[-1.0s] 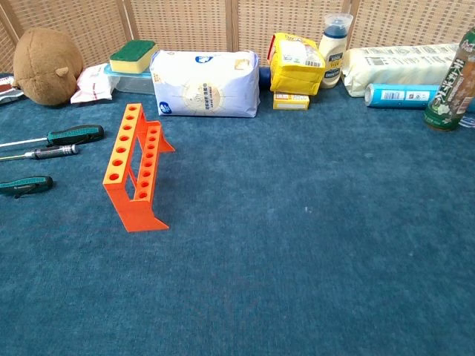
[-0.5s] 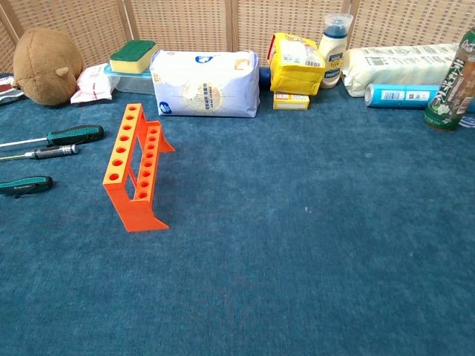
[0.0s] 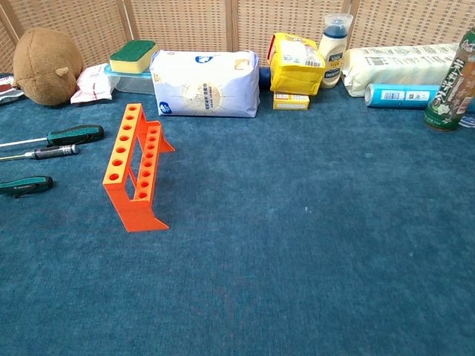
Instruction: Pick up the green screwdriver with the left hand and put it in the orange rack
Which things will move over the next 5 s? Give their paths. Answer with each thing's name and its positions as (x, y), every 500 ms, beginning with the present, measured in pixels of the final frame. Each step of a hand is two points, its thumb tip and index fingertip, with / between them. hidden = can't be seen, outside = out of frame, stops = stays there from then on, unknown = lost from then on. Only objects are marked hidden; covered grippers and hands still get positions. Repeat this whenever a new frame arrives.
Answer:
green screwdriver: (21, 186) (21, 186) (21, 186) (21, 186) (19, 187) (14, 184) (9, 171) (7, 148) hidden (16, 91) (28, 91)
left robot hand: outside (0, 184)/(15, 158) (19, 192)/(35, 168) (31, 197)/(47, 178) (32, 196)/(47, 182) (27, 194)/(42, 180) (20, 183)/(37, 168) (20, 159)/(39, 144) outside (0, 39)/(0, 82) (14, 37)/(0, 80)

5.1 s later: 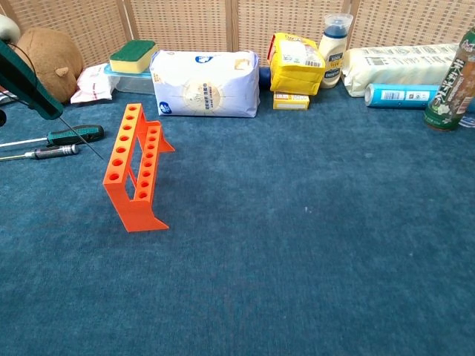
green screwdriver: (31, 91) (45, 89) (54, 100) (63, 112) (70, 115) (89, 126) (104, 145) (107, 153) (106, 151) (115, 154) (115, 154)
left robot hand: (17, 36)/(0, 80) (40, 44)/(19, 83) (53, 60)/(33, 96) (64, 74)/(43, 107) (72, 79)/(53, 111) (94, 92)/(76, 120) (110, 113)/(93, 138) (122, 117)/(96, 144) (123, 99)/(89, 138) (110, 82)/(77, 126) (89, 56)/(58, 101)

